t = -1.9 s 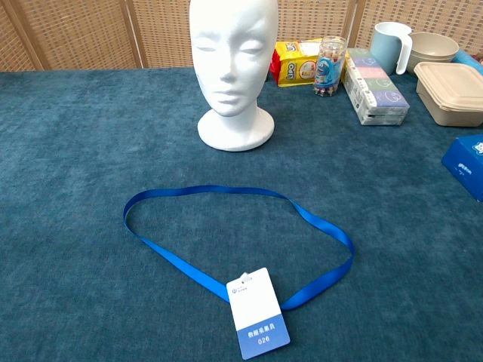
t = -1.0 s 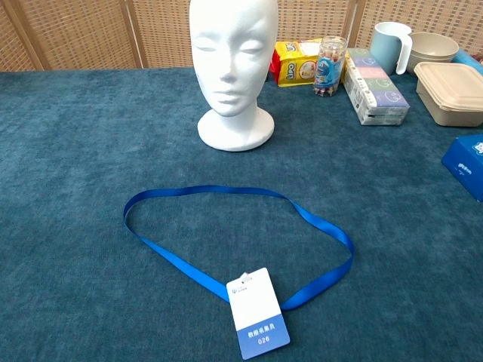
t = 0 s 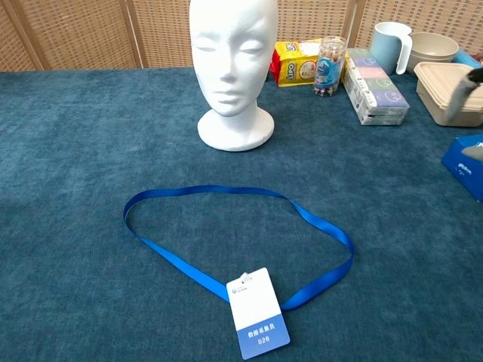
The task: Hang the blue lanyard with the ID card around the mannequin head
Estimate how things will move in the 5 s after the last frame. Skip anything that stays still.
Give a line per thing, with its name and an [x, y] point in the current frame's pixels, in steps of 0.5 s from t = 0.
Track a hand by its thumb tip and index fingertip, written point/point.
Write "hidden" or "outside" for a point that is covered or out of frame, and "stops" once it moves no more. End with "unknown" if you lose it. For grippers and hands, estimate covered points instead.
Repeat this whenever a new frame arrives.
right robot hand: [463, 152]/[448, 121] [397, 172]/[384, 144] [345, 194]/[334, 168] [316, 212]/[307, 189] [299, 216]/[291, 195] [283, 210]/[277, 190] [276, 207]/[269, 187] [286, 205]/[281, 189] [299, 198]/[297, 189] [300, 196]/[300, 190] [300, 196]/[300, 191]

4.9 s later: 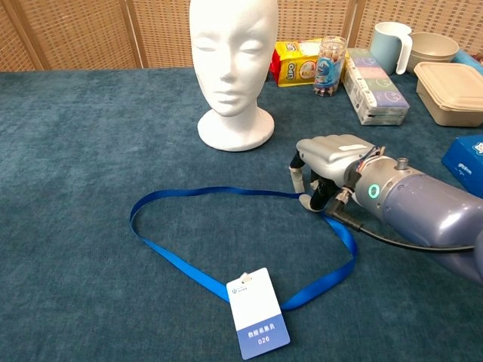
left robot hand: outside outside [91, 176]/[84, 156] [126, 183]/[118, 167] [158, 197]/[149, 183] [164, 203]/[154, 192] [163, 202]/[152, 194] [162, 199]/[149, 194] [161, 200]/[145, 195] [157, 198]/[141, 193] [154, 196]/[137, 192]
right robot hand: [300, 197]/[300, 192] [297, 193]/[297, 188] [297, 195]/[297, 189] [299, 195]/[299, 190] [304, 197]/[303, 191] [308, 198]/[307, 193] [310, 199]/[310, 195] [310, 199]/[310, 195] [311, 198]/[311, 193] [309, 196]/[309, 191] [309, 195]/[309, 190]

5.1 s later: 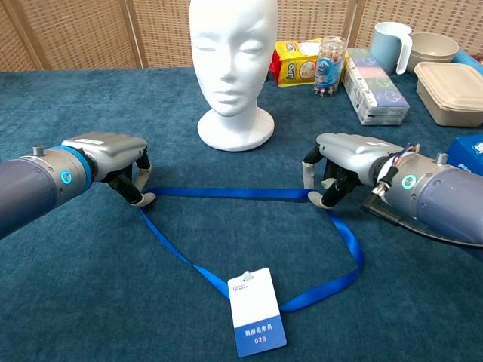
blue lanyard with ID card: [251, 266] [248, 260] [231, 231] [210, 174] [206, 116] [200, 107] [199, 94] [208, 80] [214, 75] [212, 74] [218, 75]
left robot hand: [154, 196]/[137, 192] [151, 186]/[134, 183] [134, 144]/[115, 141] [106, 83]/[83, 78] outside outside outside outside outside outside outside
right robot hand: [309, 195]/[309, 189] [310, 187]/[310, 182] [313, 144]/[312, 137] [314, 77]/[312, 68] [318, 9]/[315, 0] outside outside outside outside outside outside

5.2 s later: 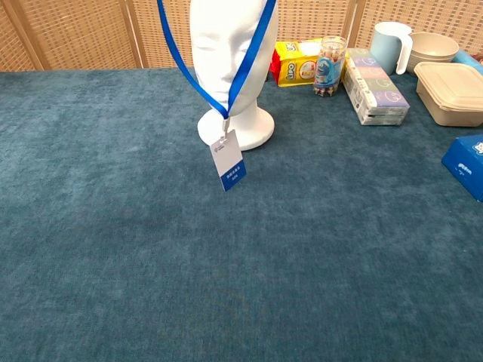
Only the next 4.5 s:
blue lanyard with ID card: [221, 75] [232, 77] [233, 81] [228, 118] [224, 148] stops

